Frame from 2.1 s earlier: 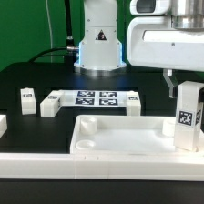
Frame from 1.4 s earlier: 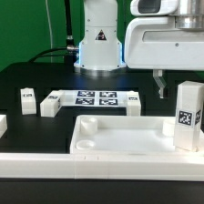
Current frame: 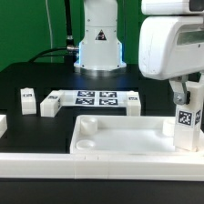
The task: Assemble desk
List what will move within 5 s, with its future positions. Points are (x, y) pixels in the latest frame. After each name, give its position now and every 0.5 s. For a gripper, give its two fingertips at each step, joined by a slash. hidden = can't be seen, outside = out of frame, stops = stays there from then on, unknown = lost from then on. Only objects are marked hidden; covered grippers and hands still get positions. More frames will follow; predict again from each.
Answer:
gripper: (181, 103)/(202, 96) (186, 101)/(197, 98) (181, 101)/(199, 99) (180, 100)/(200, 101) (181, 99)/(199, 102) (171, 97)/outside (168, 99)/outside (174, 101)/outside (177, 104)/(202, 98) (184, 102)/(197, 99) (182, 100)/(199, 99)

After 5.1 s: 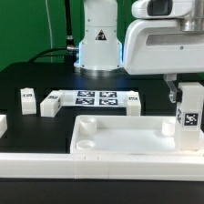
white desk leg: (189, 118) (189, 118) (188, 118) (188, 118) (188, 118) (188, 118) (189, 118) (189, 118) (185, 118) (177, 119) (171, 117)
white desk top: (137, 139) (137, 138) (137, 138) (137, 138) (137, 138) (137, 138) (137, 138) (137, 138) (134, 137) (127, 135) (124, 135)
gripper: (181, 100)/(199, 100) (180, 100)/(200, 102) (181, 99)/(198, 103) (173, 98)/outside (170, 101)/outside (172, 103)/outside (180, 103)/(201, 99) (182, 102)/(198, 100) (179, 101)/(198, 101) (170, 101)/(189, 103) (158, 99)/(187, 105)

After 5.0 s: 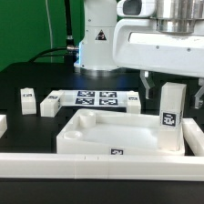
gripper: (158, 99)/(187, 105) (154, 84)/(197, 88) (149, 82)/(192, 86) (143, 87)/(182, 89) (136, 91)/(172, 93) (125, 96)/(158, 98) (122, 94)/(154, 95) (119, 93)/(151, 94) (116, 99)/(147, 99) (113, 97)/(143, 98) (111, 95)/(140, 96)

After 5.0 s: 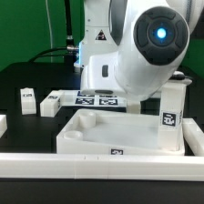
white desk leg: (134, 104) (134, 104) (134, 104) (134, 104) hidden (128, 102) (129, 93) (130, 82) (131, 71) (130, 68) (128, 74)
gripper: (111, 95)/(140, 96) (114, 98)/(143, 100) (115, 99)/(144, 102) (116, 105)/(144, 106) (118, 108)/(141, 109) (122, 107)/(135, 108) (118, 86)/(132, 86) (118, 85)/(132, 85) (121, 61)/(137, 61) (123, 62)/(140, 62) (121, 51)/(140, 50)

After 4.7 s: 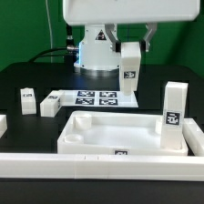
white desk leg: (130, 68) (127, 78) (117, 83) (93, 87) (67, 91) (67, 93) (71, 96) (75, 100) (78, 104) (78, 107) (77, 107)
gripper: (121, 52)/(139, 51) (118, 53)/(136, 53) (106, 55)/(124, 55) (68, 58)/(87, 60) (60, 60)/(79, 62) (57, 62)/(77, 64) (71, 68)/(90, 70) (70, 70)/(90, 71) (70, 76)/(89, 77) (70, 80)/(88, 82) (65, 78)/(94, 82)

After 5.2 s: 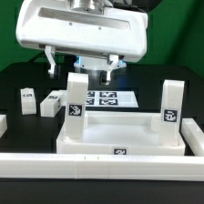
white desk leg: (171, 114) (171, 114) (171, 114) (171, 114) (171, 114) (171, 114) (171, 114) (172, 114) (177, 117) (184, 117) (186, 116)
white desk leg: (76, 108) (76, 108) (76, 108) (76, 108) (76, 108) (76, 108) (74, 108) (75, 108) (74, 108) (78, 109) (80, 109)
white desk top: (121, 134) (121, 134) (121, 134) (121, 134) (121, 134) (121, 134) (121, 134) (122, 134) (127, 136) (132, 136) (135, 136)
gripper: (60, 77)/(98, 82) (51, 65)/(94, 70) (51, 69)/(93, 74) (60, 80)/(102, 79) (60, 86)/(102, 84) (55, 86)/(96, 85) (62, 86)/(85, 86) (65, 86)/(83, 86) (65, 86)/(83, 87) (70, 86)/(86, 89) (79, 86)/(89, 90)

